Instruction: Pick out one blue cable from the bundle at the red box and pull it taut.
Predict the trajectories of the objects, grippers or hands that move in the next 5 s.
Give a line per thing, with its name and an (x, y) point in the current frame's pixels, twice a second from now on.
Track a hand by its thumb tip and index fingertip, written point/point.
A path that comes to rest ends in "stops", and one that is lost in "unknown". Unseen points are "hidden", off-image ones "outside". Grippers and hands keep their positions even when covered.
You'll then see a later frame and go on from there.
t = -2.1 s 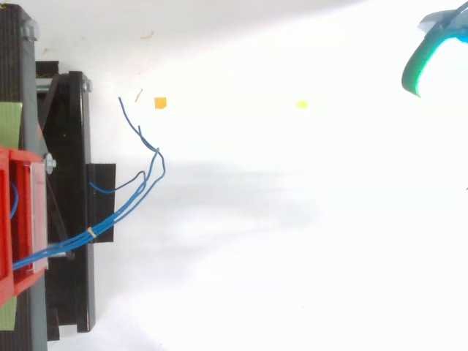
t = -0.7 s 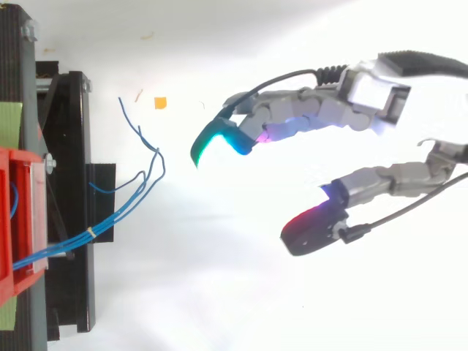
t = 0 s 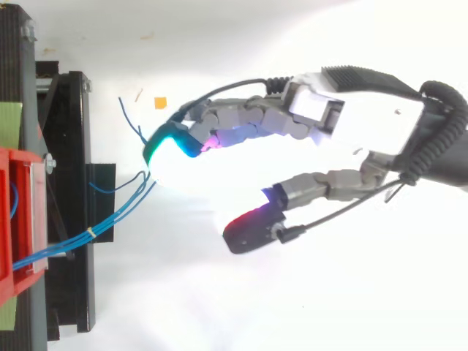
blue cable: (132, 200) (132, 200) (132, 200) (132, 200) (136, 211) (139, 217) (140, 218) (141, 219) (142, 218) (143, 218) (149, 221)
blue cable: (128, 211) (128, 211) (128, 211) (128, 211) (132, 221) (135, 227) (136, 227) (137, 228) (137, 226) (138, 226) (142, 231)
blue cable: (116, 215) (116, 215) (116, 215) (116, 215) (120, 224) (124, 229) (125, 230) (127, 231) (127, 229) (128, 229) (132, 234)
small tan rubber band: (91, 233) (91, 233) (91, 233) (91, 233) (93, 241) (96, 245) (99, 244) (101, 243) stops
robot hand with glowing fingertips: (223, 238)/(161, 182) (186, 228)/(131, 178) (161, 219)/(110, 173) (142, 244)/(90, 200) (138, 282)/(86, 242) (135, 291)/(89, 259) (129, 286)/(92, 263) (124, 281)/(95, 265) (122, 273)/(98, 263) (116, 271)/(98, 265) (108, 270)/(99, 271)

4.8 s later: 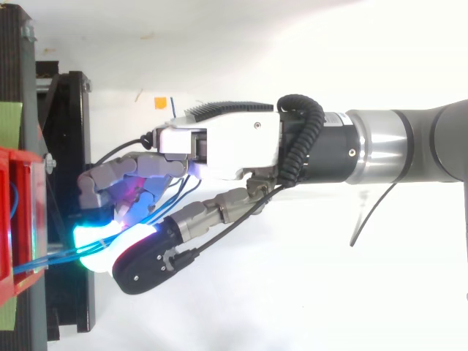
blue cable: (146, 219) (151, 222) (154, 230) (156, 242) (156, 246) (156, 242) (156, 237) (155, 239) (156, 245) (156, 244) (156, 236)
blue cable: (140, 228) (145, 234) (146, 242) (149, 252) stops
blue cable: (130, 232) (135, 236) (137, 245) (139, 254) (140, 255) (140, 252) stops
small tan rubber band: (103, 243) hidden hidden hidden (114, 263) (114, 261) hidden hidden hidden (117, 262) hidden
robot hand with glowing fingertips: (112, 274)/(97, 269) (104, 266)/(101, 273) (108, 278)/(105, 280) (111, 290)/(104, 286) (119, 304)/(107, 289) (119, 303)/(109, 289) (107, 287)/(107, 285) (107, 289)/(108, 283) (118, 305)/(110, 284) (116, 308)/(107, 285) (100, 291)/(99, 284)

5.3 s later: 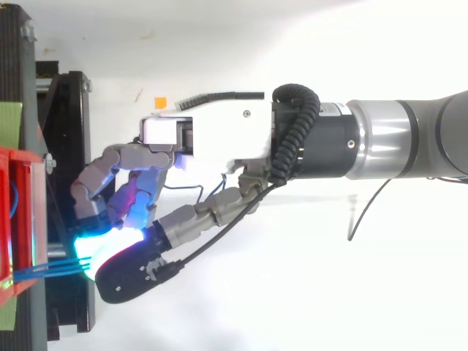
blue cable: (156, 235) (156, 243) (156, 245) (156, 247) (156, 253) (156, 251) (156, 248) (155, 246) (155, 244) (156, 247) (156, 249)
blue cable: (148, 249) (149, 255) (149, 256) (149, 258) (149, 263) (149, 258) (149, 256) (148, 254) (148, 252) (148, 257) (149, 261)
blue cable: (139, 249) (140, 256) (140, 257) (140, 259) (140, 265) (140, 261) (139, 258) (139, 255) (138, 254) (139, 257) (139, 261)
small tan rubber band: hidden (109, 263) hidden hidden (114, 270) (118, 266) (117, 264) (116, 262) (116, 260) hidden hidden
robot hand with glowing fingertips: (94, 282)/(99, 280) (115, 308)/(102, 283) (108, 305)/(102, 285) (106, 305)/(101, 287) (119, 319)/(102, 290) (128, 323)/(108, 288) (120, 319)/(104, 290) (112, 316)/(99, 291) (104, 313)/(96, 293) (99, 309)/(95, 293) (94, 306)/(94, 294)

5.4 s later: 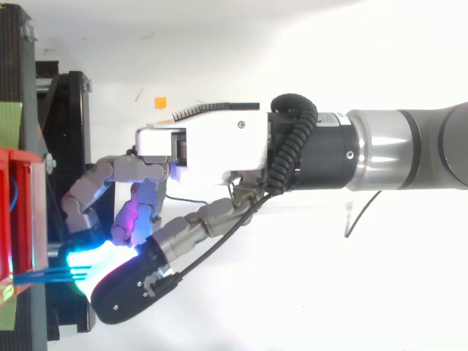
blue cable: (156, 252) (158, 259) (160, 266) (161, 271) (161, 273) (161, 276) (160, 273) (159, 268) (158, 263) (156, 258) (155, 251)
blue cable: (149, 265) (151, 270) (152, 275) (153, 280) (153, 282) (153, 286) (152, 280) (151, 275) (150, 271) (149, 266) (148, 260)
blue cable: (140, 264) (141, 269) (142, 274) (143, 278) (143, 280) (143, 284) (142, 280) (141, 275) (140, 271) (140, 266) (139, 260)
small tan rubber band: hidden hidden hidden hidden hidden hidden (130, 283) (129, 279) (127, 274) (125, 268) (126, 263)
robot hand with glowing fingertips: (90, 303)/(93, 295) (96, 309)/(95, 296) (102, 315)/(97, 297) (107, 321)/(99, 299) (114, 329)/(101, 301) (116, 338)/(100, 306) (129, 342)/(105, 309) (124, 340)/(105, 309) (114, 336)/(103, 309) (105, 333)/(100, 308) (102, 327)/(99, 306)

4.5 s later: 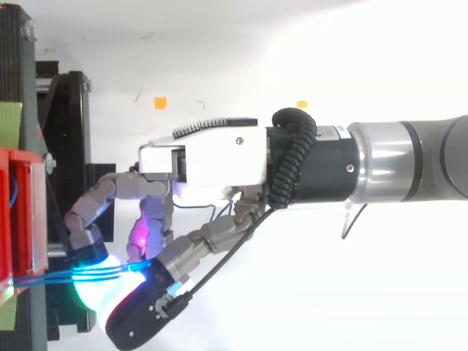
blue cable: (156, 258) (155, 251) (154, 244) (148, 226) (147, 211) (146, 208) (146, 208) (146, 211) (148, 216) (151, 232) (153, 245)
blue cable: (149, 266) (148, 260) (147, 254) (142, 238) (141, 224) (141, 223) (141, 226) (142, 230) (143, 235) (147, 254) (149, 267)
blue cable: (140, 266) (139, 260) (138, 254) (134, 238) (133, 226) (133, 225) (133, 227) (134, 231) (135, 236) (138, 254) (141, 266)
small tan rubber band: (125, 268) (126, 263) (128, 257) hidden hidden hidden hidden hidden hidden hidden hidden
robot hand with glowing fingertips: (105, 333)/(100, 308) (102, 327)/(99, 306) (100, 321)/(98, 305) (88, 272)/(103, 274) (107, 251)/(116, 250) (118, 245)/(125, 241) (123, 244)/(131, 238) (116, 253)/(127, 243) (117, 260)/(129, 246) (126, 284)/(128, 257) (134, 299)/(131, 266)

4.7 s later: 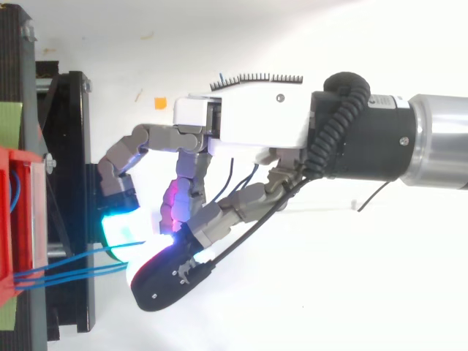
blue cable: (152, 238) (154, 249) (156, 252) stops
blue cable: (148, 261) (149, 271) (151, 272) (151, 273) (151, 274) (151, 275) (151, 276) (151, 280) (151, 284) (152, 287) (154, 283)
blue cable: (140, 260) (141, 271) (143, 274) (143, 275) (143, 276) (143, 277) (143, 278) (143, 277) (143, 276) (144, 277) (143, 273)
small tan rubber band: hidden hidden hidden hidden (164, 255) (161, 260) (155, 268) hidden hidden hidden hidden
robot hand with glowing fingertips: (130, 293)/(128, 260) (136, 303)/(132, 269) (147, 309)/(131, 272) (149, 312)/(132, 273) (152, 315)/(134, 274) (155, 317)/(133, 275) (159, 317)/(130, 277) (137, 304)/(128, 277) (122, 294)/(129, 277) (127, 295)/(135, 278) (145, 287)/(153, 272)

